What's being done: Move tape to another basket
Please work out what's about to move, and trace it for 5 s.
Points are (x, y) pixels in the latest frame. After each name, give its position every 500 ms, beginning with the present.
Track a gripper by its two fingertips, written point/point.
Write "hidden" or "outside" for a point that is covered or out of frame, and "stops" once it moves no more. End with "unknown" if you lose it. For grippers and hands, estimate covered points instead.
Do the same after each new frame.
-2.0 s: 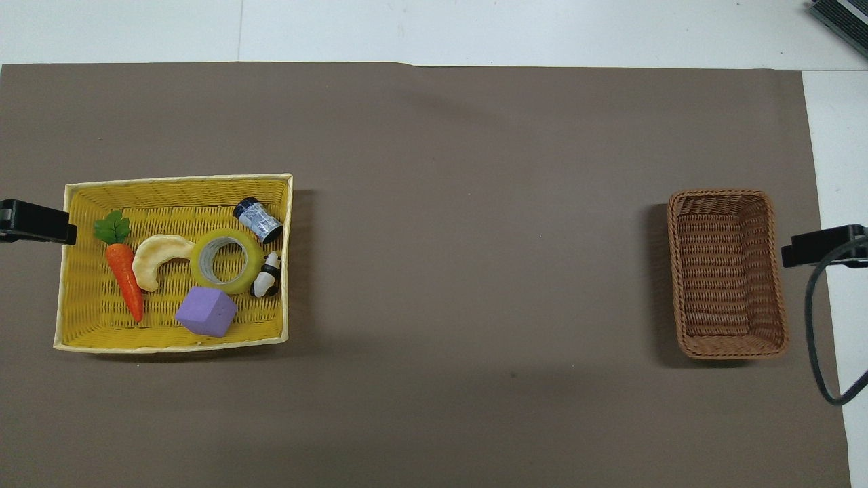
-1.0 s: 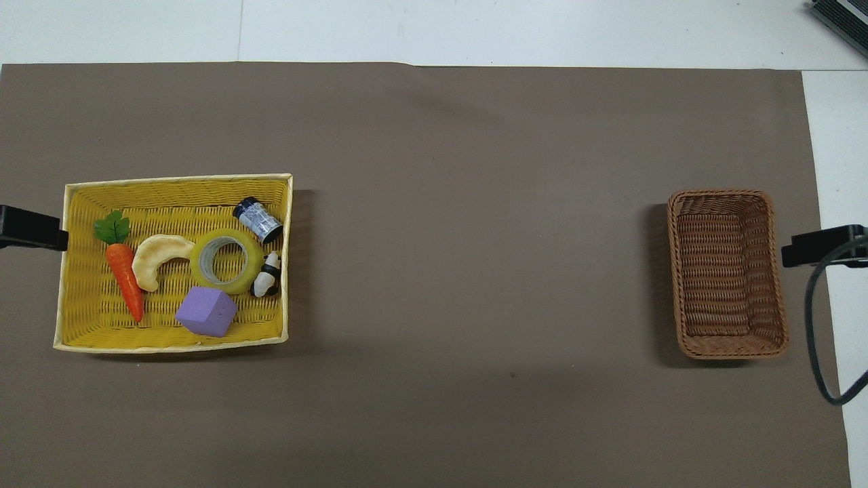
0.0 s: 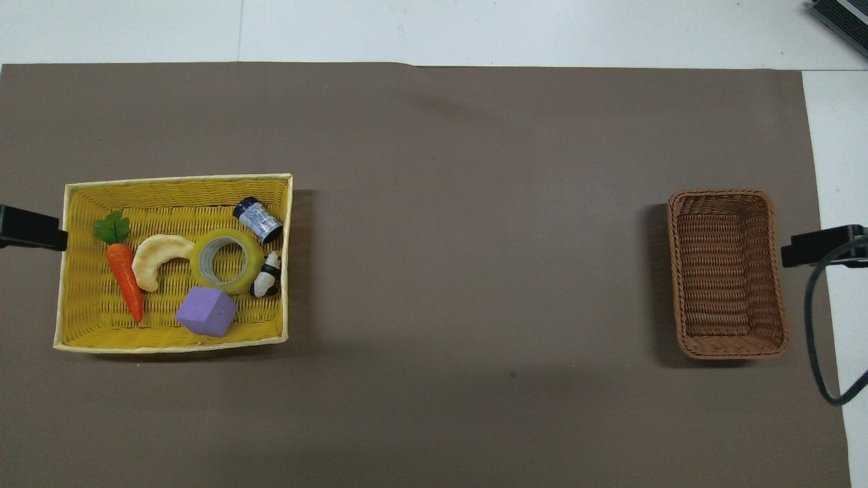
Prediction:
yellow tape roll: (226, 260) (226, 260) (226, 260) (226, 260) (226, 260) (226, 260) (226, 260) (226, 260) (220, 243) (226, 212) (303, 218)
robot's left gripper: (54, 239)/outside (54, 239)/outside (54, 239)/outside (54, 239)/outside (87, 241)/(10, 244) (152, 245)/(90, 249) (197, 243)/(151, 248) (209, 260)/(192, 264) (200, 249)/(189, 252) (193, 211)/(181, 214) (283, 220)/(272, 223)
robot's right gripper: (863, 257)/(780, 257) outside/(792, 256) outside/(789, 256) outside/(788, 256) outside/(788, 256) outside/(787, 256) outside/(787, 256) outside/(787, 259) (867, 267)/(786, 265) (867, 269)/(786, 267) (802, 273)/(729, 276)

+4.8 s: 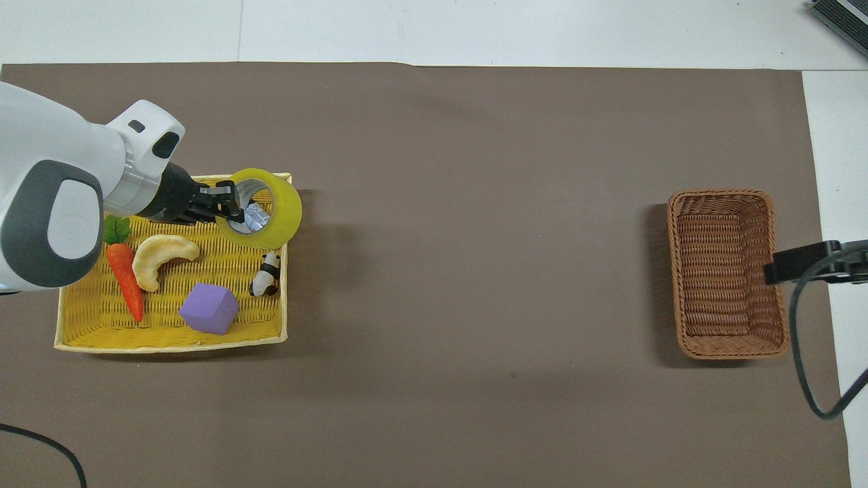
yellow tape roll: (259, 209) (378, 234) (462, 260) (500, 281) (534, 287) (551, 286) (555, 286) (560, 287) (590, 276) (685, 263) (716, 265)
robot's left gripper: (243, 214)/(232, 217) (355, 233)/(344, 236) (453, 260)/(441, 261) (486, 282)/(474, 281) (515, 283)/(502, 283) (528, 281)/(514, 282) (532, 282)/(519, 283) (535, 254)/(482, 265) (416, 201)/(367, 225) (299, 184)/(249, 205) (152, 192)/(91, 193)
robot's right gripper: (847, 274)/(768, 275) (715, 271)/(653, 276) (598, 281)/(552, 278) (590, 278)/(554, 262) (582, 285)/(548, 264) (580, 293)/(546, 272) (557, 292)/(544, 285) (552, 288)/(552, 287) (578, 276)/(578, 276) (680, 263)/(680, 263) (716, 267)/(716, 267)

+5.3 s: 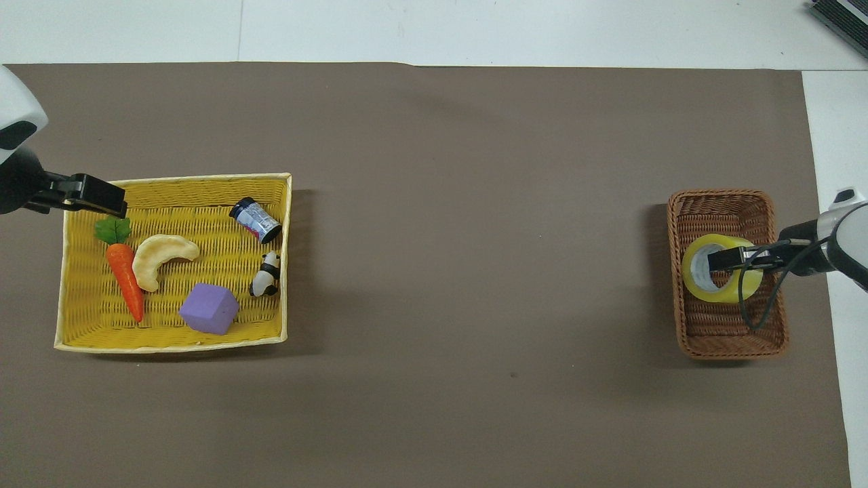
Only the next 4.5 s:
robot's left gripper: (116, 207)/(43, 203) (94, 216)/(17, 213) stops
robot's right gripper: (715, 268)/(715, 268) (719, 275)/(707, 274) (743, 271)/(710, 268) (775, 252)/(740, 250) (775, 234)/(724, 235) (745, 240)/(683, 230) outside/(788, 233) (862, 286)/(780, 264) outside/(803, 271) outside/(805, 268)

